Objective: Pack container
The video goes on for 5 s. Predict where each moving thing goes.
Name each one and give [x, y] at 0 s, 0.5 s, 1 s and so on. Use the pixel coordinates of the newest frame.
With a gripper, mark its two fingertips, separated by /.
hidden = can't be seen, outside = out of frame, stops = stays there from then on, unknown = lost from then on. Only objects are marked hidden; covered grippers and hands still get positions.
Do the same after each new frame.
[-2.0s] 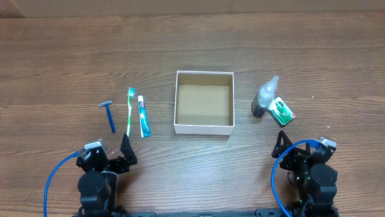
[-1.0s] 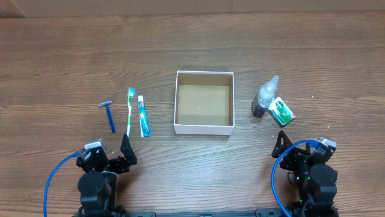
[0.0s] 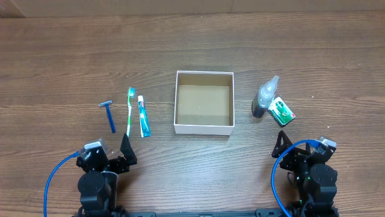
clear pump bottle: [264, 98] [264, 98] [264, 98] [264, 98] [264, 99] [265, 86] [233, 88] [220, 92] stops
robot's right gripper: [281, 133]/[307, 142] [270, 126]/[296, 126] [265, 73]/[293, 80] [256, 82]/[281, 91] [262, 91]/[275, 96] [268, 83]/[281, 87] [220, 79]/[232, 82] [218, 85]/[244, 89] [274, 80]/[306, 89] [266, 103]/[293, 105] [270, 116]/[285, 118]

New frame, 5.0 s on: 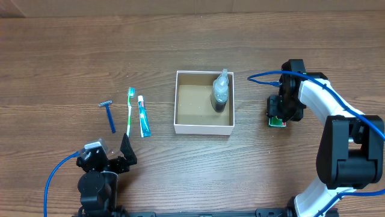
green soap packet: [277, 115] [265, 111] [207, 108] [202, 111] stops
blue razor: [109, 116] [109, 116] [109, 116] [109, 116] [109, 116] [109, 116] [109, 116] [108, 114] [145, 89] [191, 90] [191, 99]
robot's left gripper: [95, 143]/[125, 135] [95, 143]/[125, 135] [95, 143]/[125, 135] [95, 143]/[125, 135] [97, 142]/[127, 135] [73, 118]/[104, 105] [97, 126]/[120, 117] [111, 120]/[111, 120] [151, 75]/[152, 75] [185, 93]/[191, 93] [123, 100]/[142, 96]
robot's right gripper: [270, 116]/[285, 118] [260, 108]/[273, 109] [198, 107]/[208, 97] [201, 119]/[226, 101] [283, 81]/[311, 98] stops

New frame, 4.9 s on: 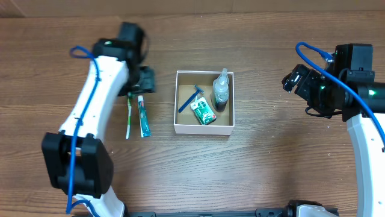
green toothbrush: [129, 112] [127, 113] [125, 114] [170, 91] [189, 98] [189, 103] stops
toothpaste tube: [144, 117] [144, 117] [144, 117] [144, 117] [144, 117] [144, 117] [143, 117] [170, 105] [194, 106] [196, 112] [196, 113]
robot's left gripper: [130, 93]/[151, 89] [115, 108]/[130, 105] [126, 111]/[127, 111] [167, 76]/[168, 76] [189, 97]/[195, 98] [138, 94]/[157, 93] [141, 114]/[147, 113] [157, 86]/[158, 86] [183, 98]/[196, 102] [80, 77]/[122, 70] [70, 84]/[113, 74]

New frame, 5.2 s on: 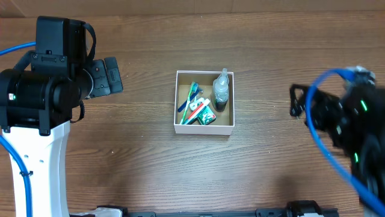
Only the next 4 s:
robot's left gripper: [70, 84]/[113, 74] [70, 84]/[113, 75] [70, 84]/[113, 75] [64, 85]/[108, 76] [89, 122]/[124, 115] [102, 144]/[133, 139] stops
robot's right gripper: [292, 88]/[324, 99] [269, 137]/[298, 137] [268, 140]/[297, 141] stops

